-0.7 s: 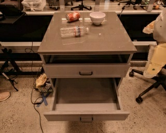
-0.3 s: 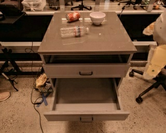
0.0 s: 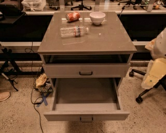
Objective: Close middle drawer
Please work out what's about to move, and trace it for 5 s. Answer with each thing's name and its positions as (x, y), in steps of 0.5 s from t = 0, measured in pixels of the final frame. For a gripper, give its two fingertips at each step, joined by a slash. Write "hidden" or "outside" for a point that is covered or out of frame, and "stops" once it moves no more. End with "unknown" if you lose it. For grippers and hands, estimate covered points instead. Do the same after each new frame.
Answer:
gray drawer with black handle: (86, 99) (86, 99) (86, 99) (86, 99) (86, 99) (86, 99) (86, 99) (86, 99) (86, 99) (86, 96) (86, 92)
robot gripper: (146, 88)/(143, 85) (137, 108)/(134, 104) (132, 117)/(129, 112) (132, 118)/(130, 113) (130, 123)/(128, 118) (126, 126)/(125, 123) (122, 129)/(122, 126) (119, 131)/(118, 128) (116, 127)/(116, 124) (113, 121)/(112, 118) (110, 115)/(109, 112)

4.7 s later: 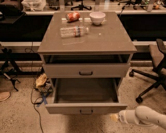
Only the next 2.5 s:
gray drawer with black handle: (86, 94) (86, 91) (86, 88) (86, 85) (86, 80) (86, 79)
robot gripper: (111, 118)/(110, 116) (109, 113)/(108, 110) (106, 108)/(106, 105) (103, 101)/(102, 98) (101, 96)/(100, 93) (100, 93)/(100, 91)

